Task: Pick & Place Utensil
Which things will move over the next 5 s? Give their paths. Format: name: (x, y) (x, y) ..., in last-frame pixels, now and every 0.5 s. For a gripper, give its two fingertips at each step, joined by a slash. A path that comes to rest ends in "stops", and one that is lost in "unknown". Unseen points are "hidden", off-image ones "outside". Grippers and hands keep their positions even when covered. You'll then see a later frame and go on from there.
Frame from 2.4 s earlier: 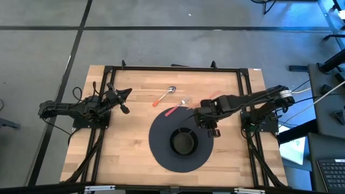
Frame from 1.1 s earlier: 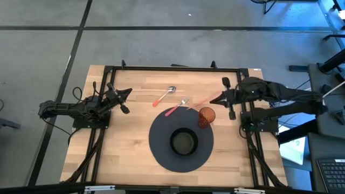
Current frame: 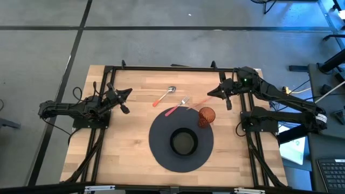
robot's right gripper: (208, 93)/(208, 93) (208, 87)/(208, 87) (214, 86)/(214, 86) (215, 84)/(215, 84) (215, 87)/(215, 87) (218, 91)/(218, 89) (217, 94)/(217, 90) (214, 95)/(214, 92) (214, 97)/(214, 94) (215, 97)/(215, 97) (217, 90)/(217, 90)

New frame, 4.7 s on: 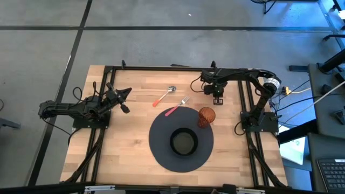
pink straw: (203, 98) (202, 91) (201, 84) (199, 78) (207, 85) (209, 88) (217, 93) (218, 94) (219, 96) (220, 98) (217, 101)
robot's right gripper: (216, 96)/(216, 96) (217, 87)/(217, 87) (214, 81)/(214, 81) (218, 69)/(218, 69) (219, 75)/(219, 75) (220, 78)/(220, 78) (227, 82)/(227, 82) (228, 84)/(228, 84) (228, 85)/(228, 85) (228, 87)/(228, 87) (227, 90)/(225, 89)

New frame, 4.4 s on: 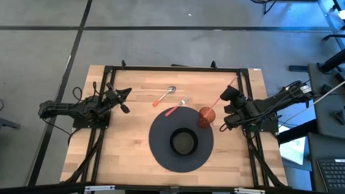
pink straw: (220, 97) (218, 100) (215, 103) (209, 108) stops
robot's right gripper: (228, 86)/(228, 86) (227, 90)/(225, 89) (225, 91)/(223, 90) (223, 89)/(222, 89) (221, 87)/(221, 87) (210, 76)/(210, 76) (202, 66)/(202, 66) (211, 71)/(211, 71) (220, 85)/(220, 84) (229, 96)/(229, 96) (223, 103)/(223, 103)

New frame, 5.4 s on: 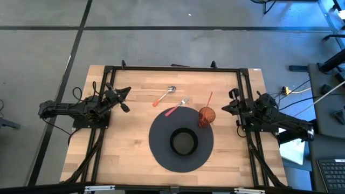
robot's left gripper: (131, 88)/(131, 88) (131, 88)/(131, 88) (131, 88)/(131, 88) (132, 88)/(132, 88) (146, 87)/(146, 87) (168, 87)/(169, 87) (165, 89)/(168, 95) (165, 89)/(167, 96) (164, 90)/(167, 96) (163, 90)/(165, 96) (163, 92)/(163, 93)

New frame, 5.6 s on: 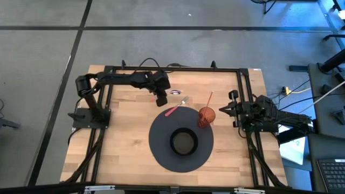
orange-handled spoon: (165, 96) (164, 94) (165, 102) (168, 112) (170, 122) (174, 128) (177, 132) (181, 136) stops
robot's left gripper: (167, 96)/(167, 96) (164, 93)/(164, 93) (166, 103)/(166, 103) (169, 121)/(169, 121) (172, 125)/(171, 125) (174, 128)/(173, 127) (174, 126)/(172, 125) (170, 112)/(170, 113) (161, 97)/(161, 97) (141, 94)/(142, 94) (137, 98)/(137, 98)

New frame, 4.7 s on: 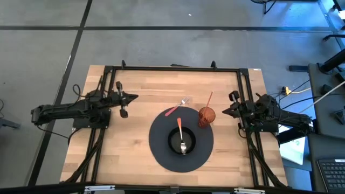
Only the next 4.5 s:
robot's left gripper: (138, 96)/(138, 96) (137, 98)/(137, 98) (135, 94)/(135, 94) (135, 94)/(135, 94) (135, 94)/(135, 94) (135, 94)/(135, 94) (134, 92)/(134, 92) (138, 94)/(138, 94) (158, 100)/(158, 100) (168, 109)/(168, 113)

